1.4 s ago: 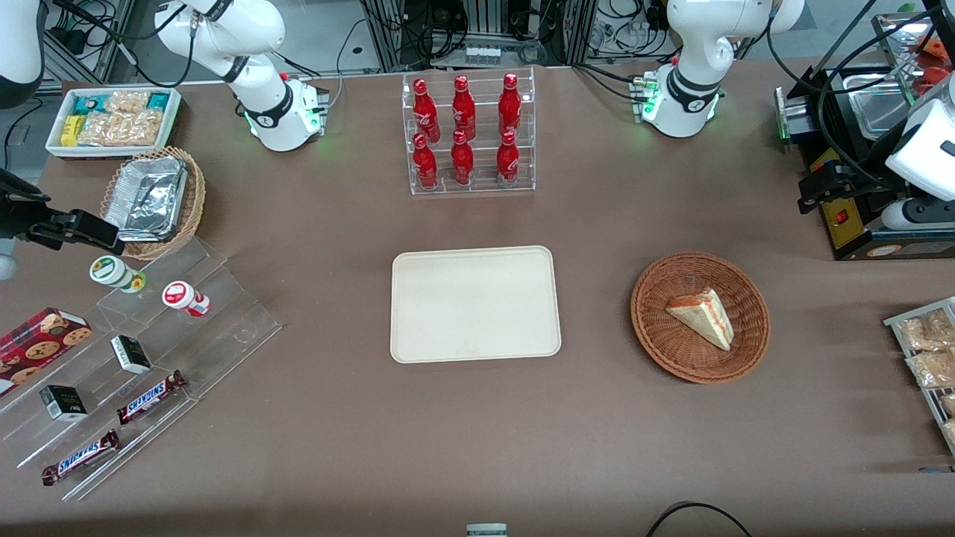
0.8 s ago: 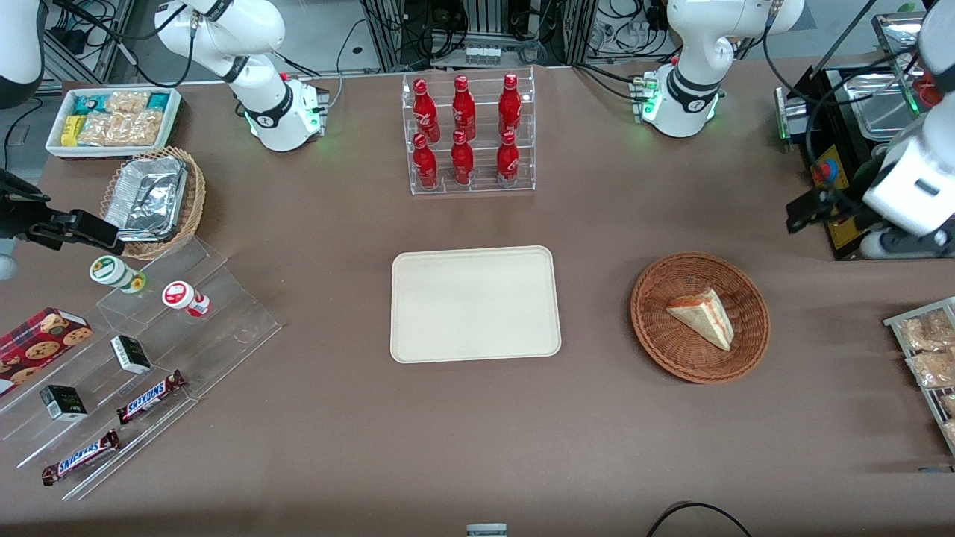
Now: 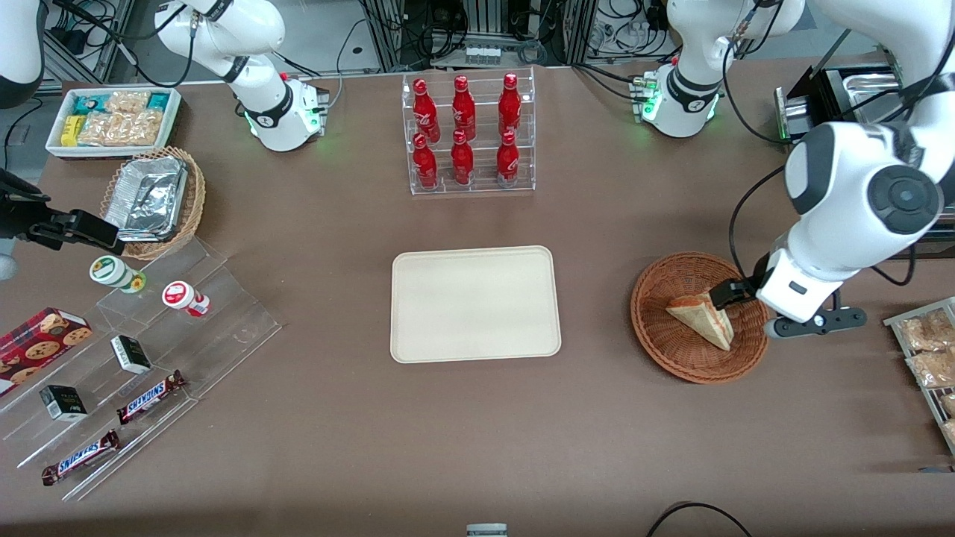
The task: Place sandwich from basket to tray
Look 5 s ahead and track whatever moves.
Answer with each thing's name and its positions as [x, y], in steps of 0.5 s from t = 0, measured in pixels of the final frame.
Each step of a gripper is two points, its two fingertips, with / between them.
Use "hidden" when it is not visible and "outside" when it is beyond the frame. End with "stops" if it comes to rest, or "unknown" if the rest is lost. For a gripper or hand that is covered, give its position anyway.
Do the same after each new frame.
triangular sandwich: [704, 316] [704, 316] [704, 316] [704, 316] [704, 316] [701, 318] [682, 323] [637, 324] [561, 319] [512, 311] [482, 303]
gripper: [719, 305]/[768, 298] [704, 318]/[744, 301] [708, 316]/[738, 293] [704, 319]/[730, 293] [698, 321]/[719, 297] [695, 317]/[704, 307] [694, 312]/[700, 307] [626, 311]/[633, 307] [547, 300]/[555, 298] [506, 295]/[513, 294] [473, 283]/[480, 283]

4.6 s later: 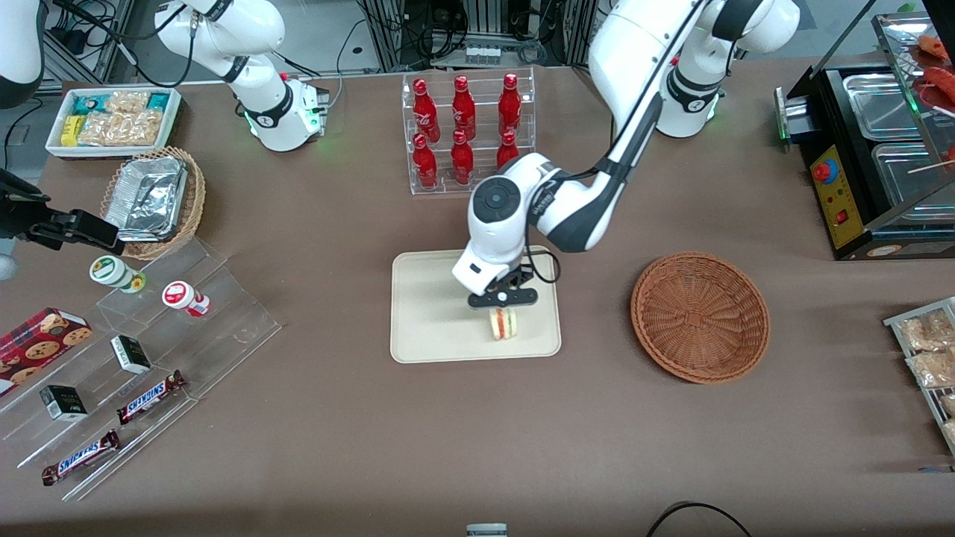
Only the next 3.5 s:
triangular sandwich: [501, 309] [473, 300] stops
gripper: [496, 291]/[504, 291] [471, 284]/[478, 284] [470, 285]/[481, 285] [452, 288]/[491, 288] [508, 295]/[556, 287] [628, 276]/[683, 269] [753, 251]/[814, 249] [793, 219]/[856, 221]

